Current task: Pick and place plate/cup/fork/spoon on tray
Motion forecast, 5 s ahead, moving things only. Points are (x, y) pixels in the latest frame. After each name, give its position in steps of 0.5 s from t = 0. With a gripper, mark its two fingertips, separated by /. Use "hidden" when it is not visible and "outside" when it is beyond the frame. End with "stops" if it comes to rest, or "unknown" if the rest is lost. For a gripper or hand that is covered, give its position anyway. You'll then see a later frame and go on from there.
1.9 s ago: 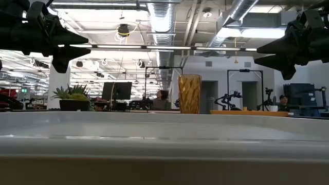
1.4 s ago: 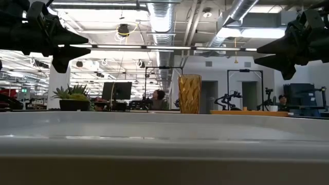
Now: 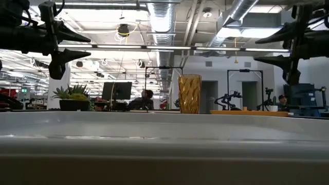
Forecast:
amber faceted cup: (190, 95) (190, 95) (190, 95) (189, 91) (187, 70) (185, 49) (173, 48) (155, 61) (139, 72) (136, 77) (138, 77)
robot's left gripper: (91, 54)/(91, 43) (91, 55)/(92, 45) (90, 59)/(92, 43) (90, 61)/(92, 41) (90, 61)/(92, 41) (90, 61)/(92, 42) (90, 61)/(92, 42) (90, 62)/(93, 43) (90, 64)/(93, 45) stops
robot's right gripper: (255, 44)/(255, 61) (247, 11)/(249, 26) (221, 37)/(234, 45) (194, 72)/(207, 78) (195, 89)/(202, 91) (197, 65)/(197, 65) (180, 35)/(180, 35) (154, 55)/(154, 55) (151, 69)/(151, 69) (151, 75)/(151, 76) (143, 72)/(149, 76)

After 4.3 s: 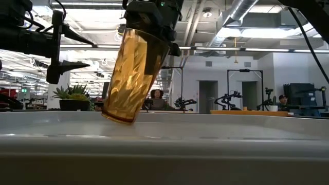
amber faceted cup: (134, 77) (138, 77) (132, 77) (123, 79) (118, 79) (118, 79) (118, 79) (112, 79) (105, 80) (103, 80) (102, 80)
robot's right gripper: (150, 75)/(151, 75) (147, 74)/(151, 77) (135, 63)/(144, 69) (127, 51)/(136, 59) outside (194, 5)/(194, 5) (157, 69)/(157, 69) (130, 93)/(130, 93) (124, 92)/(124, 92) (126, 96)/(126, 96) (117, 100)/(117, 100)

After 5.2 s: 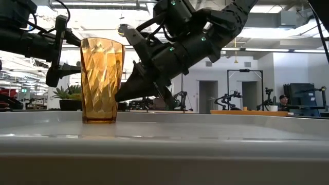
orange plate: (249, 114) (249, 114) (249, 114) (249, 114) (248, 113) (244, 113) (231, 108) (227, 86) (238, 68) (206, 88) (157, 103)
robot's right gripper: (116, 97)/(116, 97) (117, 97)/(117, 97) (190, 79)/(193, 81) (269, 86)/(290, 84) (272, 112)/(295, 115) (271, 125)/(284, 126) (265, 116)/(266, 116) (254, 80)/(255, 81) (278, 78)/(279, 78) (262, 93)/(262, 93) (204, 106)/(204, 106)

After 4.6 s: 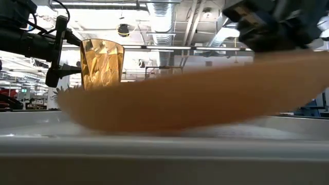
orange plate: (198, 94) (147, 106) (106, 116) (104, 116) stops
robot's left gripper: (90, 70)/(95, 51) (91, 70)/(95, 51) (91, 70)/(95, 51) (91, 70)/(95, 51) (91, 70)/(95, 51) (91, 70)/(95, 51) (90, 70)/(95, 51) (90, 70)/(95, 51) (90, 72)/(95, 53) (90, 74)/(96, 55) (98, 55)/(106, 39)
robot's right gripper: (251, 94)/(251, 94) (201, 112)/(201, 112) (191, 119)/(193, 120) (188, 118)/(194, 122) (183, 114)/(197, 124) (201, 99)/(221, 111) (186, 78)/(198, 85) (163, 84)/(174, 88) (154, 99)/(165, 101) (154, 105)/(166, 106) (190, 55)/(197, 55)

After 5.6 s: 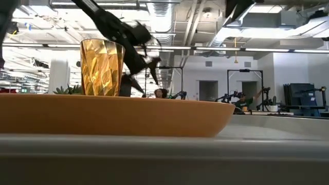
robot's left gripper: (144, 92)/(157, 85) (147, 109)/(161, 104) (149, 118)/(160, 114) (148, 118)/(155, 116) (157, 116)/(157, 116) (162, 107)/(162, 107) (158, 106)/(169, 102) (154, 117)/(168, 113) (157, 122)/(160, 121) (164, 118)/(164, 118) (170, 115)/(171, 115)
robot's right gripper: (226, 19)/(233, 21) (233, 13)/(239, 16) (235, 13)/(241, 15) (234, 10)/(240, 13) (235, 6)/(240, 9) (248, 3)/(251, 6) (250, 14)/(256, 17) (251, 9)/(257, 13) (252, 3)/(257, 8) (250, 1)/(255, 7) (240, 27)/(245, 32)

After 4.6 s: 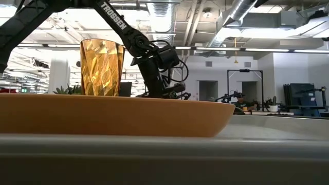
robot's left gripper: (166, 117)/(166, 117) (171, 115)/(171, 115) (176, 115)/(176, 115) (172, 112)/(177, 110) (172, 121)/(183, 117) (180, 120)/(181, 120) (193, 115)/(193, 115) (202, 108)/(202, 108) (208, 100)/(208, 100) (209, 99)/(209, 99) (210, 98)/(210, 98)
robot's right gripper: (249, 3)/(254, 8) (237, 32)/(242, 37) (222, 77)/(228, 82) (222, 80)/(227, 85) (223, 76)/(228, 81) (223, 76)/(228, 81) (230, 86)/(234, 92) (224, 89)/(225, 92) (220, 98)/(220, 101) (218, 94)/(218, 98) (217, 95)/(216, 96)

